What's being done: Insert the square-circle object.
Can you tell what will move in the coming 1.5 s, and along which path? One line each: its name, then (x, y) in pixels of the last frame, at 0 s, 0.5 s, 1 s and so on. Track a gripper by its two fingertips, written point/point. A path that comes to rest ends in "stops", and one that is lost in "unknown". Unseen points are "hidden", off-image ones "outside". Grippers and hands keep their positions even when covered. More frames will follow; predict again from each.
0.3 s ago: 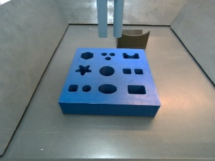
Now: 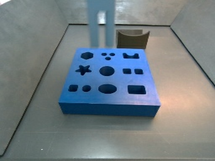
light blue square-circle peg: (101, 3) (76, 41) (72, 57) (74, 68)
robot gripper: outside (55, 32)/(93, 30) (54, 49)/(87, 50) (58, 61)/(89, 62)

